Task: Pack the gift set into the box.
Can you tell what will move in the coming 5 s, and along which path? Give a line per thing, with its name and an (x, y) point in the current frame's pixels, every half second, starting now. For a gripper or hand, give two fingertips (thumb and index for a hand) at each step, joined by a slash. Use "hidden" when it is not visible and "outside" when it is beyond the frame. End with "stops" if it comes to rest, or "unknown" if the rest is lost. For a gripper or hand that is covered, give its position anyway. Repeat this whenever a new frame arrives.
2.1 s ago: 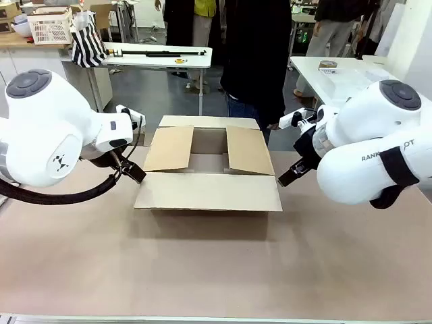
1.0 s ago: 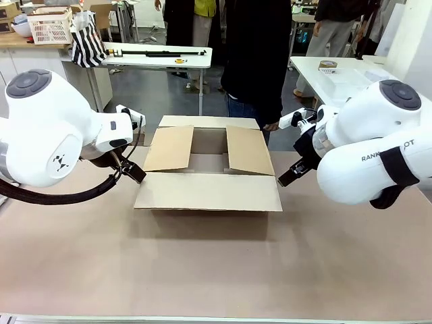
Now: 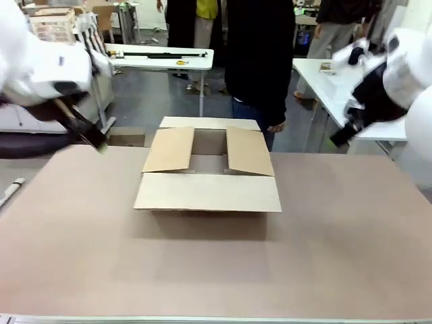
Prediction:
grey CAMPUS visor: (369, 109) (369, 109) (369, 109) (369, 109) (369, 109) (369, 109) (378, 83) (380, 53) (339, 76) stops
hand on the left: (283, 127)/(272, 131) (282, 127)/(270, 131) (280, 127)/(269, 131) (279, 126)/(267, 130) (297, 122)/(287, 126) (366, 113)/(358, 120) (385, 86)/(380, 94) (397, 49)/(394, 58) outside (363, 69)/(358, 78) (313, 113)/(302, 121)
robot's left gripper: (102, 152)/(74, 130) (102, 139)/(73, 116) (138, 137)/(116, 125) (101, 99)/(94, 125) (59, 73)/(54, 110) (68, 79)/(62, 115) (125, 84)/(94, 109) (168, 113)/(133, 112) (204, 138)/(172, 137) (205, 137)/(173, 137) (207, 145)/(177, 146)
robot's right gripper: (357, 124)/(330, 144) (360, 111)/(331, 132) (323, 119)/(298, 125) (322, 134)/(311, 103) (367, 136)/(362, 97) (352, 145)/(345, 106) (356, 144)/(348, 105) stops

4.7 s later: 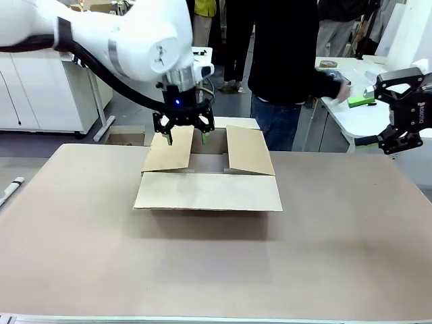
small white case: (377, 75) (377, 75) (377, 75) (377, 75) (377, 60) (367, 62) (358, 63) (348, 65) (347, 73) hidden hidden
hand on the left: (350, 91)/(340, 103) (289, 128)/(277, 133) (287, 129)/(274, 134) (273, 128)/(263, 132) (280, 128)/(269, 132) (280, 127)/(269, 132) (279, 127)/(268, 132) (279, 127)/(267, 132) (298, 114)/(290, 118) outside outside
hand on the right: outside outside (371, 65)/(381, 63) (368, 76)/(378, 72) (369, 57)/(381, 51) (361, 56)/(372, 53) (354, 55)/(363, 54) (346, 55)/(354, 55) outside outside outside
robot's left gripper: (205, 142)/(173, 142) (202, 144)/(173, 143) (193, 151)/(165, 145) (191, 152)/(163, 144) (186, 142)/(158, 133) (170, 134)/(140, 125) (150, 126)/(118, 119) (131, 121)/(96, 121) (122, 132)/(92, 138) (119, 136)/(96, 143) (120, 134)/(95, 141)
robot's right gripper: (355, 144)/(348, 104) (355, 144)/(348, 104) (355, 144)/(348, 104) (355, 144)/(348, 104) (355, 144)/(348, 104) (355, 144)/(348, 104) (355, 144)/(348, 104) (355, 144)/(348, 104) (355, 144)/(348, 104) (355, 144)/(348, 104) (347, 142)/(337, 105)

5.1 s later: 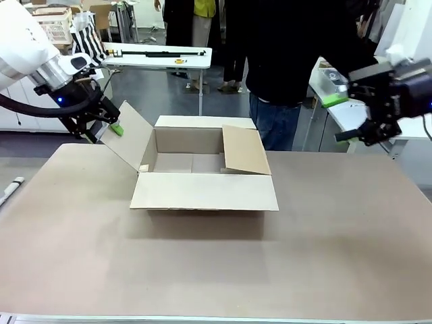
robot's right gripper: (332, 139)/(318, 104) (267, 130)/(235, 121) (268, 133)/(236, 127) (260, 135)/(227, 132) (238, 143)/(208, 149) (251, 139)/(224, 147) (264, 127)/(236, 135) (292, 114)/(262, 123) (289, 116)/(260, 125) (306, 121)/(275, 124) (309, 139)/(281, 133)

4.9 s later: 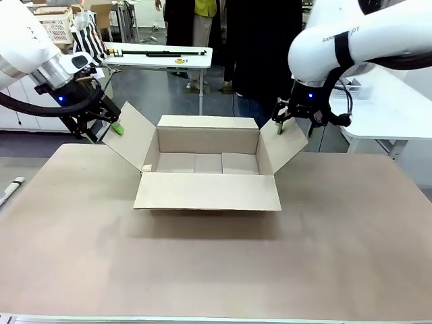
white plastic basket: (341, 84) (341, 84) (341, 84) (333, 84) (314, 81) (275, 84) (236, 84) (211, 116) (204, 138) (205, 146) (207, 155)
grey CAMPUS visor: (337, 78) (337, 78) hidden hidden hidden (269, 78) (239, 75) (218, 107) (211, 130) (212, 142) (212, 154)
small white case: (361, 86) (361, 86) (361, 86) (349, 89) hidden (260, 90) (218, 89) (189, 122) (180, 145) (182, 156) (184, 168)
hand on the left: outside outside outside outside (296, 82)/(290, 97) (251, 75)/(249, 93) (200, 72)/(195, 85) (169, 102)/(161, 108) (168, 110)/(161, 113) (181, 98)/(178, 102) (195, 85)/(196, 90)
hand on the right: outside outside (347, 91)/(354, 95) outside outside outside (265, 68)/(271, 77) (255, 101)/(263, 108) (248, 111)/(254, 117) (244, 102)/(247, 108) (240, 93)/(239, 98)

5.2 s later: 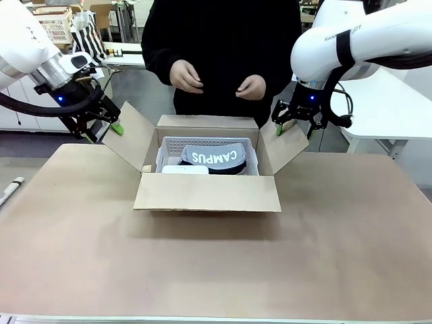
hand on the left: (200, 80)/(203, 86) outside outside outside outside outside outside (149, 140)/(146, 146) (163, 127)/(156, 134) (167, 125)/(153, 139) (163, 140)/(138, 157)
hand on the right: (238, 90)/(236, 95) outside outside outside (285, 143)/(283, 151) (279, 143)/(278, 150) (272, 142)/(272, 148) (265, 141)/(266, 147) (252, 129)/(254, 134) (247, 127)/(259, 138) (218, 128)/(226, 141)
robot's left gripper: (120, 133)/(95, 140) (120, 133)/(95, 140) (120, 133)/(95, 140) (120, 133)/(95, 140) (120, 115)/(98, 125) (38, 27)/(55, 61) (23, 23)/(49, 61) (23, 19)/(48, 57) stops
robot's right gripper: (308, 138)/(279, 133) (308, 138)/(279, 133) (308, 138)/(279, 133) (308, 138)/(279, 133) (303, 129)/(275, 120) (359, 107)/(351, 71) (362, 108)/(359, 69) stops

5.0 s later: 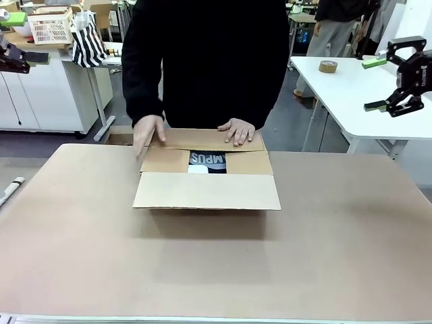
brown cardboard box: (207, 166) (207, 166) (207, 167) (205, 170) (206, 173) (212, 182) (221, 192) stops
hand on the left: (163, 140)/(138, 157) (149, 139)/(155, 157) (186, 144)/(184, 158) (184, 155)/(158, 177) (201, 127)/(184, 140) (199, 134)/(182, 140) (193, 149)/(173, 151) stops
hand on the right: (218, 128)/(226, 141) (216, 127)/(226, 141) (216, 129)/(227, 142) (219, 138)/(234, 144) (227, 126)/(238, 135) (235, 134)/(249, 141) (243, 147)/(261, 151) stops
robot's left gripper: (24, 20)/(49, 57) (24, 20)/(49, 57) (24, 20)/(49, 57) (24, 20)/(49, 57) (24, 20)/(49, 57) (24, 20)/(49, 57) (24, 20)/(49, 57) (24, 20)/(48, 57) (24, 20)/(48, 57) (24, 20)/(49, 57) (95, 62)/(107, 66)
robot's right gripper: (364, 107)/(361, 68) (364, 107)/(361, 68) (364, 107)/(361, 68) (364, 107)/(361, 68) (364, 107)/(361, 68) (364, 107)/(361, 68) (364, 107)/(361, 68) (364, 107)/(361, 68) (364, 107)/(361, 68) (364, 107)/(361, 68) (316, 90)/(313, 62)

